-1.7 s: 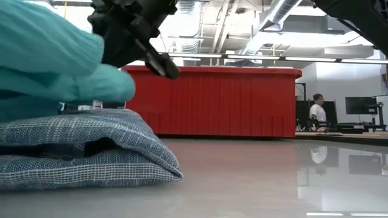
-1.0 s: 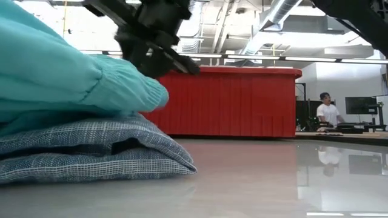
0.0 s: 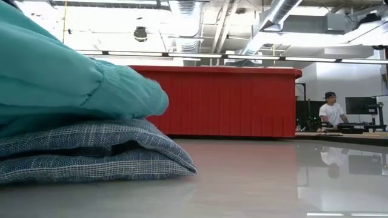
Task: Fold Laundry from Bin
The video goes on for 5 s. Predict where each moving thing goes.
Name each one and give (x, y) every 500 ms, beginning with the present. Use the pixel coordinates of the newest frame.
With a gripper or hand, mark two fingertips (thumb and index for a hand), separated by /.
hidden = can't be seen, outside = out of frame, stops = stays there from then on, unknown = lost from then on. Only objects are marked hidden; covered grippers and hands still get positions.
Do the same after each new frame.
teal garment: (64, 80) (56, 85) (50, 88) (50, 88) (50, 88) (50, 88) (49, 89) (48, 91) stops
blue plaid garment: (88, 151) (73, 146) (61, 143) (61, 143) (61, 143) (61, 143) (61, 143) (61, 145) stops
black teleoperation handle: hidden hidden hidden hidden hidden hidden hidden hidden (191, 70) (215, 76) (215, 76)
left gripper: outside outside outside outside outside (196, 50)/(203, 46) (197, 82)/(211, 79) outside outside outside outside
hand on the left: outside outside outside outside outside outside outside outside (227, 88)/(181, 91) (236, 108)/(189, 102) (222, 109)/(194, 106)

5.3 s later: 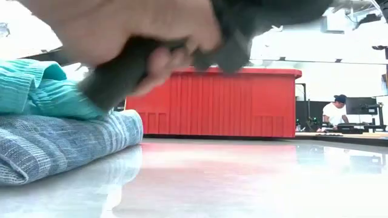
red plastic bin: (210, 101) (210, 101) (210, 101) (202, 101) stops
black shorts: hidden hidden hidden hidden hidden hidden hidden hidden hidden (204, 42) (201, 33)
black teleoperation handle: (194, 36) (203, 64) (178, 36) (129, 8) (130, 9) (167, 39) hidden hidden hidden hidden hidden
left gripper: outside outside (188, 94)/(197, 94) (189, 92)/(198, 92) (187, 92)/(196, 92) outside outside outside (197, 91)/(201, 91) outside outside
right gripper: outside outside (280, 94)/(289, 94) (267, 91)/(274, 91) (260, 84)/(269, 84) (268, 56)/(276, 56) (270, 49)/(277, 49) (269, 49)/(277, 49) (268, 48)/(276, 48) (266, 46)/(273, 46) (261, 17)/(270, 20)
hand on the left: (219, 50)/(195, 56) (230, 84)/(193, 82) (229, 29)/(190, 40) outside outside (215, 53)/(181, 61) outside outside outside outside outside

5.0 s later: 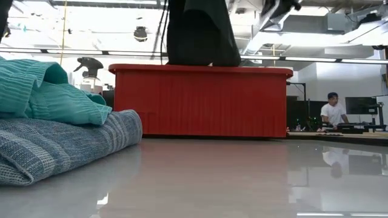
black shorts: (201, 33) (215, 30) (273, 9) (272, 59) (230, 103) (178, 105) (170, 104) (170, 104) (170, 104) (165, 103) (161, 102)
left gripper: outside outside outside outside (159, 15)/(164, 15) (122, 23)/(129, 20) (182, 21)/(207, 20) (200, 82)/(217, 79) (185, 108)/(203, 106) (187, 109)/(191, 109) (195, 71)/(199, 71)
right gripper: (261, 17)/(270, 20) outside outside outside outside (302, 33)/(305, 37) (308, 46)/(317, 62) (324, 41)/(341, 56) (331, 36)/(343, 47) (328, 35)/(338, 43) (326, 35)/(330, 49)

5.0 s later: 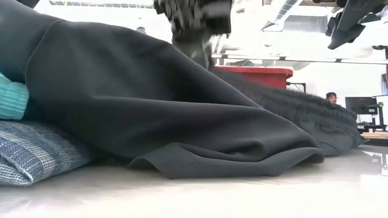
black shorts: (161, 102) (158, 88) (159, 79) (159, 79) (159, 79) (160, 79) (161, 81) (161, 81) (160, 80) (157, 79) (156, 79)
right gripper: (326, 35)/(330, 49) (328, 35)/(329, 59) (320, 68)/(313, 93) (279, 71)/(276, 87) (237, 74)/(238, 82) (217, 73)/(220, 75) (238, 79)/(241, 82) (259, 113)/(263, 116) (245, 110)/(249, 113) (225, 78)/(228, 81) (208, 76)/(211, 80)

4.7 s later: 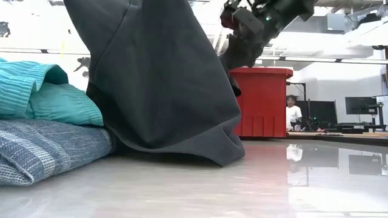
black shorts: (156, 79) (156, 79) (156, 79) (155, 79) (155, 79) (155, 79) (165, 82) (191, 78) (214, 71) (238, 64) (241, 73)
right gripper: (217, 65)/(220, 68) (201, 84)/(206, 87) (187, 84)/(193, 88) (199, 69)/(206, 75) (213, 86)/(220, 96) (212, 121)/(218, 126) (227, 85)/(230, 88) (273, 22)/(275, 25) outside outside (339, 4)/(343, 5)

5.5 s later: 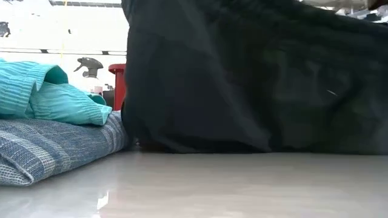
black shorts: (255, 80) (252, 130) (258, 126) (261, 124) (268, 126) (270, 126) (270, 126) (270, 126) (273, 130) (280, 140) (282, 139)

